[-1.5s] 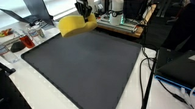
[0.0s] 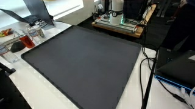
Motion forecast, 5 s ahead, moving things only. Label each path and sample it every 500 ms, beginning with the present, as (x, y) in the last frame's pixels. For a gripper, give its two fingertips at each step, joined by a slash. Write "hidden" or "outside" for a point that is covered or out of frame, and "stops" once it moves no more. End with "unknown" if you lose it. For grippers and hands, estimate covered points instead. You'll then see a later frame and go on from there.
gripper: outside outside outside outside (84, 5)/(96, 12) (89, 15)/(101, 20) (94, 14)/(106, 18) (95, 13)/(107, 15) (94, 14)/(105, 13) (88, 15)/(97, 13) (84, 20)/(92, 17)

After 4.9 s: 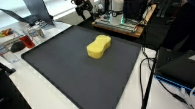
gripper: (85, 19)/(92, 17) (79, 24)/(86, 23) (71, 28)/(80, 27) (70, 30)/(80, 27) (69, 32)/(81, 26) (73, 35)/(85, 27) (81, 38)/(92, 28) (85, 45)/(98, 37) (89, 41)/(105, 39) (93, 32)/(109, 36) (93, 21)/(106, 30)

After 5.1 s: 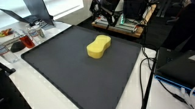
yellow sponge: (99, 47) (99, 47) (99, 47) (99, 47) (99, 47) (99, 47) (99, 47) (99, 47) (99, 47) (98, 45) (96, 37)
gripper: (93, 20)/(106, 29) (94, 10)/(104, 19) (93, 9)/(105, 15) (90, 16)/(101, 18) (90, 18)/(101, 20) (91, 30)/(102, 30) (92, 36)/(101, 33) (95, 41)/(104, 38) (98, 43)/(103, 41) (101, 41)/(102, 41) (100, 33)/(102, 33)

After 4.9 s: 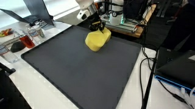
yellow sponge: (98, 39) (86, 25) (74, 11) (64, 3) (60, 3) (72, 17) (93, 34) stops
gripper: (101, 35)/(102, 34) (94, 19)/(96, 19) (82, 6)/(84, 6) outside outside outside outside outside/(91, 4) (81, 4)/(94, 9) (86, 11)/(98, 15) (95, 18)/(106, 23)

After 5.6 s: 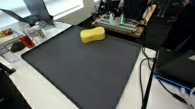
gripper: (102, 15)/(113, 19) (100, 14)/(111, 17) (91, 11)/(100, 13) (84, 10)/(92, 12) (85, 11)/(92, 11) (83, 15)/(89, 13) (81, 20)/(86, 17) (80, 23)/(83, 20) (78, 26)/(81, 22) (75, 28)/(80, 24) (73, 30)/(79, 27)

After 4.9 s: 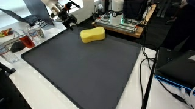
gripper: (73, 30)/(78, 26) (72, 31)/(79, 28) (72, 32)/(81, 30) (76, 32)/(86, 31) (79, 31)/(89, 32) (79, 30)/(89, 34) (87, 25)/(95, 30) (93, 20)/(101, 25) (94, 17)/(102, 19) (89, 19)/(97, 18) (88, 19)/(96, 19)

